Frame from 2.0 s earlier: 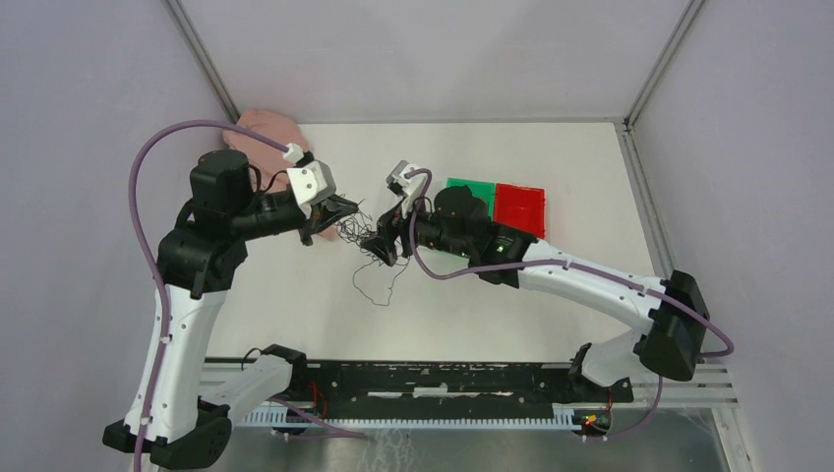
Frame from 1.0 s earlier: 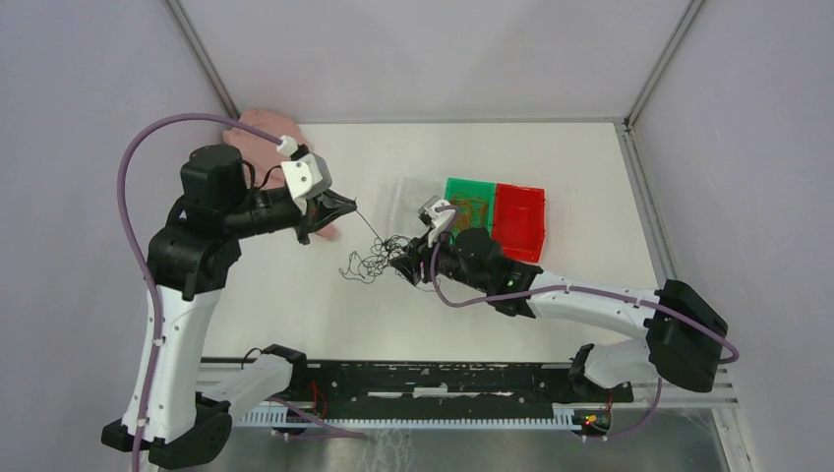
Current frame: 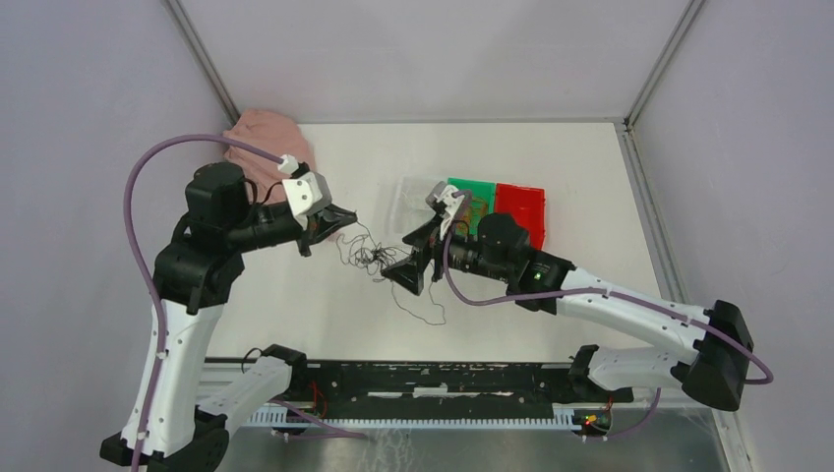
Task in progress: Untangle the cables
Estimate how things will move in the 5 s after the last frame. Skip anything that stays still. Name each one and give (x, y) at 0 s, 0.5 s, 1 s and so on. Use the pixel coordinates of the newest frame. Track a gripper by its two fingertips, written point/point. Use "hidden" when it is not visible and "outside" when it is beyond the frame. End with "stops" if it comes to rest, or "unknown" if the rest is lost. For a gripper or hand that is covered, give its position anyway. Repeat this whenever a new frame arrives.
long thin black cable: (388, 265) (372, 272) (372, 269) (373, 262) (379, 260) (401, 271) (392, 253) (382, 272) (374, 292) (366, 297) (363, 290)
tangled black cable bundle: (375, 257) (380, 267) (379, 261) (374, 252) (375, 249) (400, 259) (395, 243) (382, 261) (371, 279) (362, 286) (354, 277)
robot's left gripper: (357, 217)/(357, 217) (356, 219)/(356, 219) (356, 218)/(356, 218) (355, 214)/(355, 214) (355, 212)/(355, 212) (353, 213)/(353, 213) (341, 228)/(358, 270) (352, 225)/(362, 267) (362, 240)/(367, 266) (363, 262)/(365, 279) (364, 255)/(364, 257)
robot's right gripper: (383, 269)/(402, 240) (395, 268)/(414, 244) (388, 283)/(406, 264) (403, 295)/(417, 283) (396, 298)/(406, 287) (406, 279)/(406, 279) (402, 259)/(402, 259) (391, 279)/(391, 279) (374, 285)/(374, 285) (368, 285)/(368, 285) (359, 287)/(359, 287)

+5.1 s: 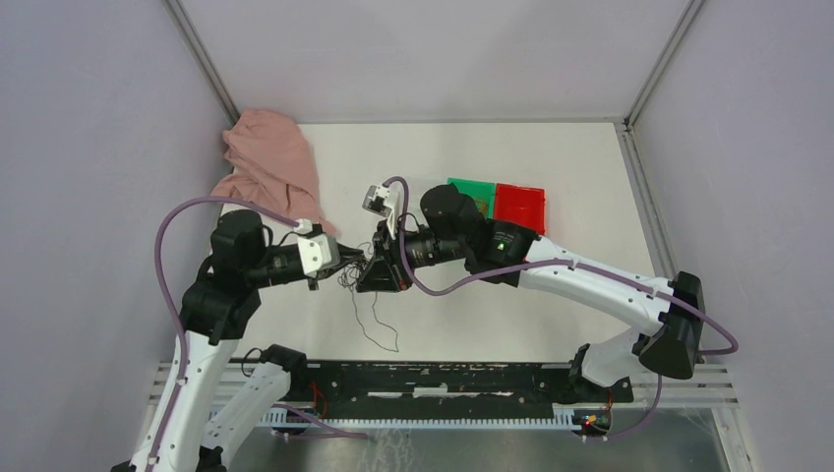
long thin black cable: (362, 289) (358, 291) (360, 289) (359, 288) (359, 283) (361, 268) (364, 254) (369, 248) (375, 241) (363, 254) (353, 272)
tangled black cable bundle: (353, 275) (354, 274) (360, 278) (370, 278) (376, 275) (375, 264) (374, 253) (375, 250) (379, 247) (366, 258) (357, 279)
robot's left gripper: (365, 253)/(365, 254) (366, 242)/(373, 265) (373, 256)/(373, 259) (372, 255)/(372, 255) (373, 245)/(373, 245) (372, 241)/(372, 241) (372, 234)/(372, 234) (362, 222)/(362, 222) (357, 206)/(357, 206) (345, 210)/(345, 210) (355, 226)/(355, 226)
robot's right gripper: (357, 287)/(357, 285) (351, 285)/(353, 282) (347, 294)/(352, 283) (396, 267)/(412, 239) (380, 263)/(400, 235) (366, 256)/(384, 228) (361, 247)/(383, 225) (381, 275)/(397, 260) (393, 280)/(408, 270) (386, 286)/(408, 272) (371, 271)/(387, 250)

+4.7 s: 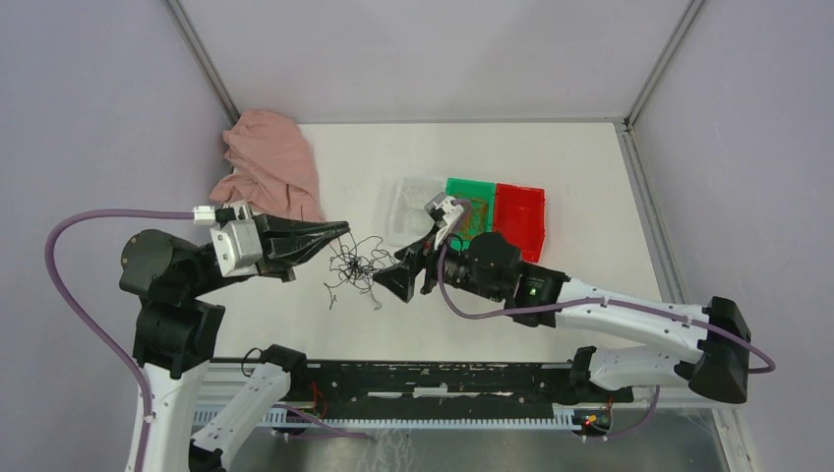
long thin black cable: (353, 265) (353, 278) (361, 266) (369, 255) (390, 244) (375, 225) (369, 221) (366, 230) (286, 200) (280, 191) (241, 226)
tangled black cable bundle: (356, 267) (358, 287) (371, 271) (384, 256) (430, 244) (461, 253) (457, 253) (444, 258) (438, 268) (421, 273) (280, 309)
robot's left gripper: (350, 221)/(350, 221) (355, 227)/(355, 227) (355, 227)/(355, 227) (352, 227)/(352, 227) (346, 226)/(346, 226) (286, 185)/(286, 185) (230, 144)/(230, 144) (287, 175)/(287, 175) (93, 90)/(93, 90) (113, 59)/(113, 59) (208, 84)/(208, 84)
robot's right gripper: (374, 274)/(394, 254) (365, 279)/(380, 259) (352, 271)/(357, 265) (396, 247)/(396, 247) (459, 234)/(459, 234) (491, 243)/(491, 243) (486, 244)/(486, 244) (464, 238)/(464, 238) (462, 263)/(462, 263) (447, 272)/(463, 270) (398, 271)/(417, 253)

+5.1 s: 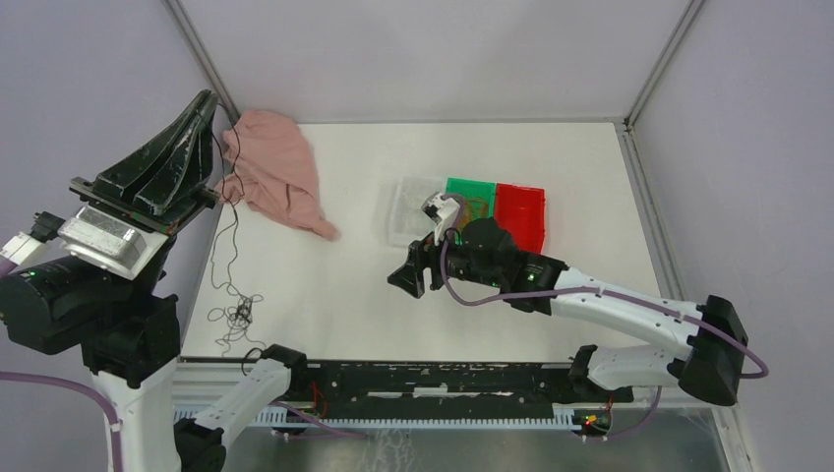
long thin black cable: (229, 237) (273, 235) (295, 222) (266, 244) (300, 222) (291, 230) (290, 232) (294, 228) (277, 208) (215, 217) (237, 197)
tangled black cable bundle: (237, 319) (306, 319) (350, 293) (285, 334) (377, 310) (340, 320) (343, 323) (362, 329) (360, 333) (314, 346) (306, 314)
robot's left gripper: (215, 87)/(215, 87) (226, 106)/(226, 106) (240, 113)/(240, 113) (241, 106)/(241, 106) (247, 106)/(247, 106) (243, 106)/(243, 106) (233, 106)/(233, 106) (227, 97)/(227, 97) (191, 39)/(191, 39) outside outside
robot's right gripper: (388, 278)/(407, 261) (347, 263)/(366, 241) (348, 255)/(367, 238) (329, 285)/(349, 265) (328, 288)/(345, 268) (326, 294)/(344, 271) (327, 298)/(344, 274) (327, 296)/(347, 275) (346, 297)/(363, 280) (390, 300)/(408, 287) (362, 277)/(379, 255)

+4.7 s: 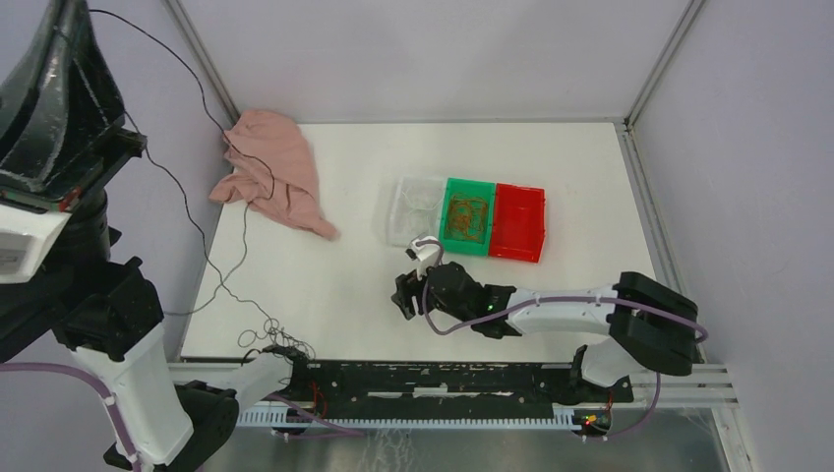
long thin black cable: (218, 209) (251, 189) (274, 176) (276, 178) (270, 184) (245, 179) (209, 199) (148, 236) (214, 249) (277, 261) (283, 265)
tangled black cable bundle: (279, 342) (325, 294) (355, 266) (352, 277) (347, 303) (366, 302) (379, 306) (393, 298) (405, 304) (417, 310) (417, 310)
robot's left gripper: outside (180, 2)/(180, 2) (188, 10)/(188, 10) (193, 14)/(193, 14) (171, 12)/(171, 12) outside outside outside (242, 59)/(242, 59) (301, 110)/(301, 110) (319, 150)/(319, 150)
robot's right gripper: (392, 296)/(413, 281) (340, 276)/(354, 247) (326, 278)/(340, 257) (318, 266)/(333, 248) (318, 264)/(327, 254) (360, 286)/(368, 279) (386, 300)/(392, 295) (394, 290)/(412, 277) (379, 261)/(398, 239) (355, 247)/(373, 221) (318, 240)/(336, 219)

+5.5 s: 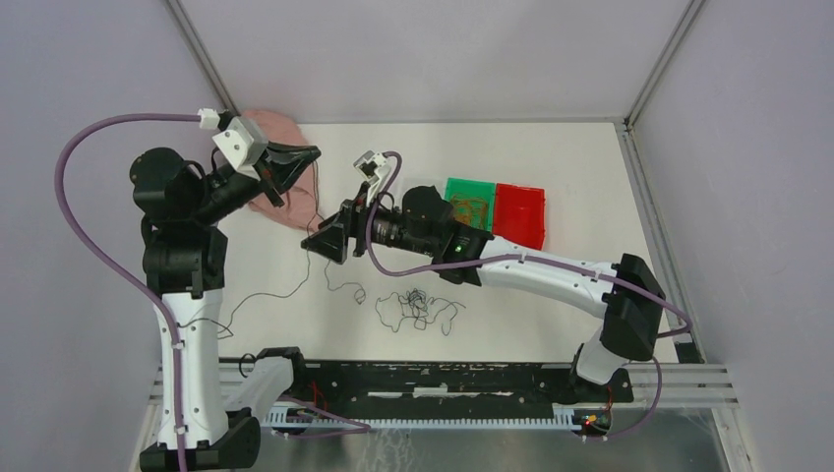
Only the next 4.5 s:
long thin black cable: (293, 267) (289, 262) (287, 267) (290, 263) (310, 256) (383, 177) (448, 159) (508, 159) (530, 137) (534, 142)
robot's left gripper: (319, 150)/(319, 150) (315, 146)/(315, 146) (315, 142)/(315, 142) (314, 139)/(314, 139) (312, 134)/(312, 134) (320, 163)/(322, 166) (324, 196)/(346, 234) stops
robot's right gripper: (303, 243)/(318, 227) (317, 251)/(328, 238) (295, 247)/(303, 237) (295, 250)/(304, 242) (311, 245)/(311, 245) (398, 160)/(398, 160) (496, 144)/(496, 144) (533, 169)/(533, 169) (543, 141)/(543, 141) (539, 157)/(539, 157)

